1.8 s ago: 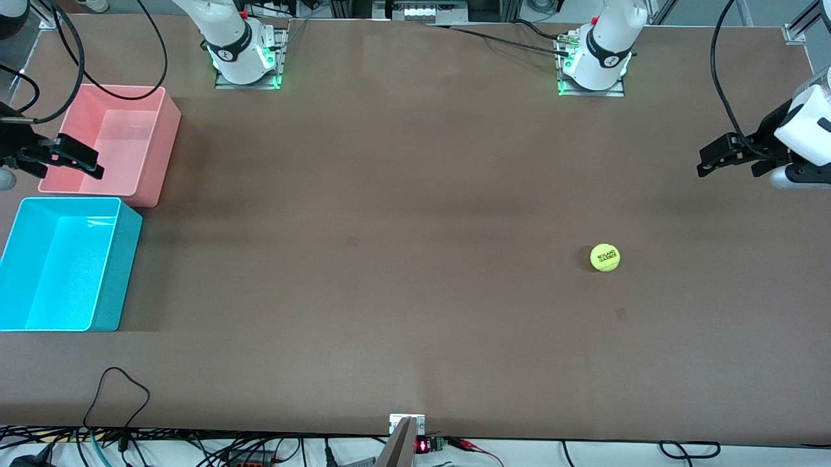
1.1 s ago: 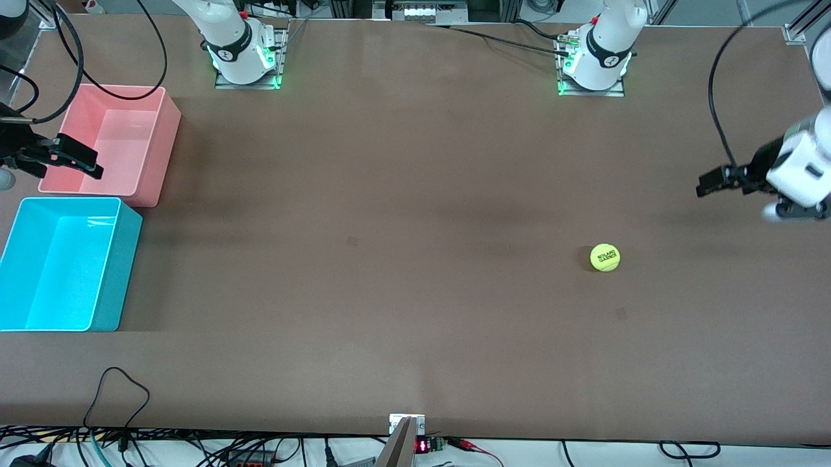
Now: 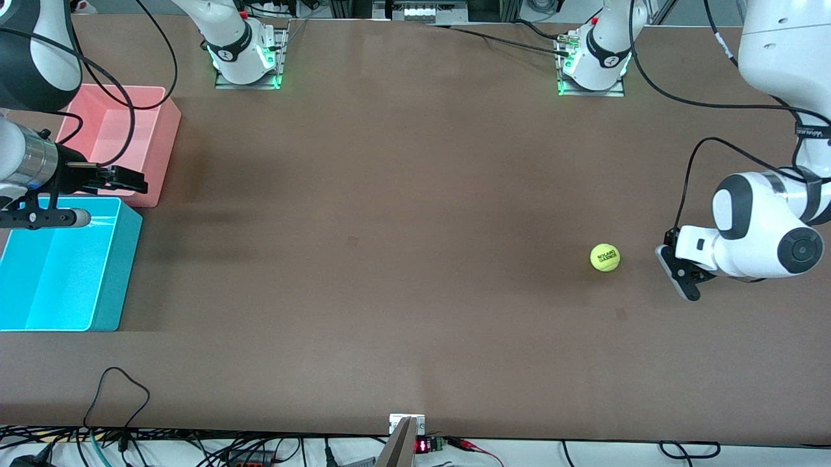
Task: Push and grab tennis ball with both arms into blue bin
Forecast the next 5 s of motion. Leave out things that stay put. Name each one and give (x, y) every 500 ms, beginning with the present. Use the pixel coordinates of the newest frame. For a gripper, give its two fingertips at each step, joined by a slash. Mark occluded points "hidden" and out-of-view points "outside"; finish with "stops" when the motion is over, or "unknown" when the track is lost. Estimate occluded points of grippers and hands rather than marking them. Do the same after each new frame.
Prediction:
yellow tennis ball: (605, 257) (605, 257) (605, 257) (545, 247) (480, 237) (421, 229) (380, 223) (359, 220) (350, 220) (342, 219) (343, 221)
robot's left gripper: (663, 255)/(663, 255) (659, 266)/(659, 267) (645, 263)/(645, 263) (572, 261)/(572, 261) (646, 274)/(646, 275) (675, 268)/(675, 269) (652, 263)/(652, 263) (627, 251)/(627, 251) (673, 244)/(674, 245) (703, 227)/(737, 233) (713, 194)/(767, 193)
robot's right gripper: (99, 190)/(144, 189) (103, 190)/(147, 189) (105, 189)/(149, 188) (106, 187)/(150, 186) (129, 190)/(173, 187) (185, 205)/(224, 199) (220, 182)/(255, 175) (247, 177)/(279, 168) (299, 198)/(329, 181) (317, 218)/(344, 197) (326, 221)/(351, 199)

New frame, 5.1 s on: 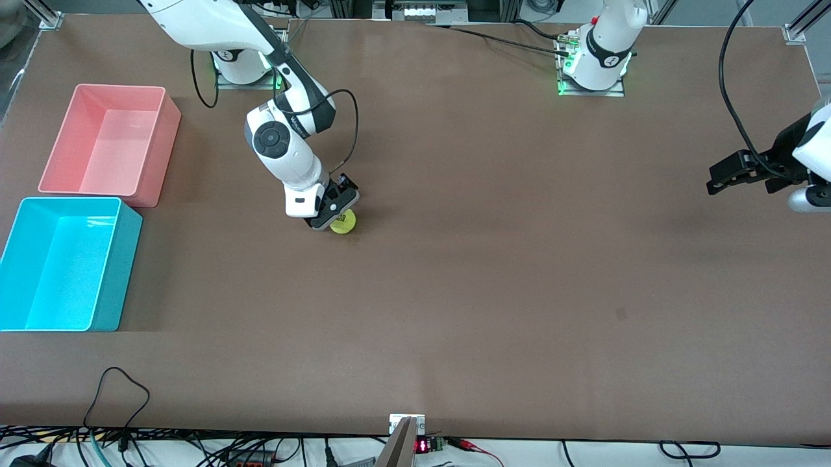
yellow tennis ball: (343, 221) (343, 221) (343, 221) (342, 222) (298, 232) (235, 238) (137, 223) (74, 208) (64, 213) (80, 217) (95, 221)
robot's left gripper: (711, 189)/(764, 188) (690, 181)/(741, 181) (689, 176)/(740, 176) (689, 181)/(739, 181) stops
robot's right gripper: (324, 224)/(350, 202) (326, 230)/(351, 208) (330, 232)/(355, 210) (333, 233)/(351, 218) (315, 244)/(334, 230) (220, 246)/(246, 236) (121, 225)/(149, 222) (55, 206)/(85, 204) (53, 216)/(82, 216) (77, 220)/(103, 220) (86, 222)/(111, 222)

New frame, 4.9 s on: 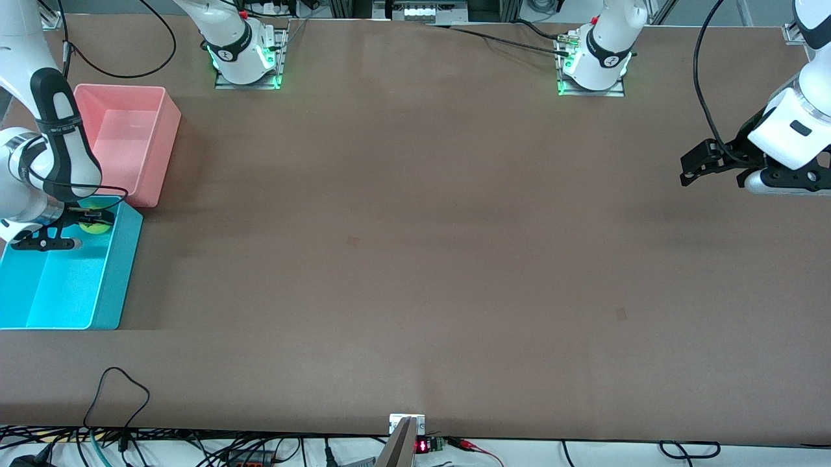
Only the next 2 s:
robot's right gripper: (86, 221)/(111, 221) (78, 225)/(112, 225) (47, 239)/(88, 238) (34, 211)/(84, 203) (54, 175)/(108, 169)

